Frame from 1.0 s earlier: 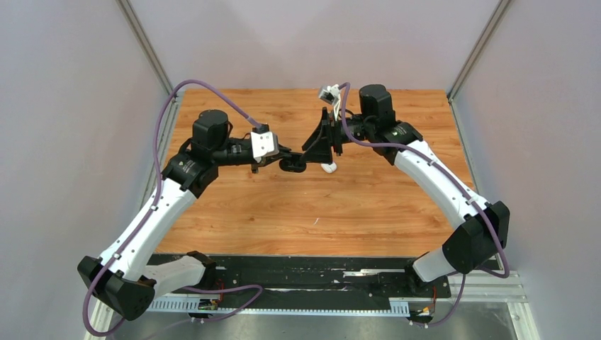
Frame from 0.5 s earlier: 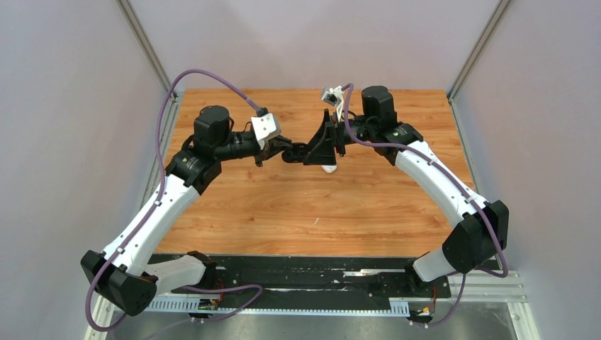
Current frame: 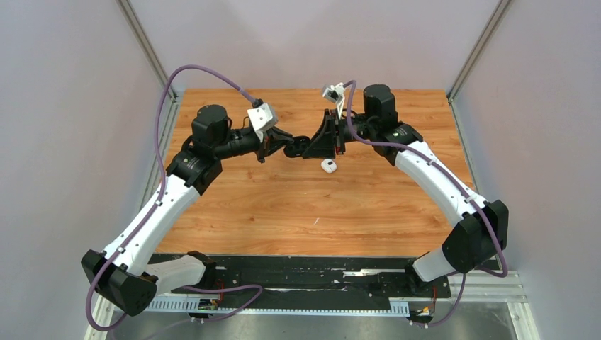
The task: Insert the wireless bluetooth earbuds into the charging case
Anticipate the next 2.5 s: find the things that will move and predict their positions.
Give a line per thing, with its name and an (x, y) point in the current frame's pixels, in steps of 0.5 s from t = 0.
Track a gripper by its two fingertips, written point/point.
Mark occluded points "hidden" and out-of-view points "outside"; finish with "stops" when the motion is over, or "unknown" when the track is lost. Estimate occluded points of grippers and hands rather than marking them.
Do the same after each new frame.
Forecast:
black charging case: (298, 147) (299, 149) (300, 150) (302, 148) (320, 160) (345, 182)
robot's left gripper: (294, 138)/(294, 139) (290, 130)/(297, 144) (290, 125)/(297, 146) (300, 143)/(301, 160) (282, 124)/(293, 142) (270, 157)/(285, 170)
robot's right gripper: (303, 154)/(303, 150) (305, 154)/(305, 151) (307, 156)/(306, 153) (307, 154)/(307, 152) (328, 165)/(329, 164) (347, 196)/(349, 196)

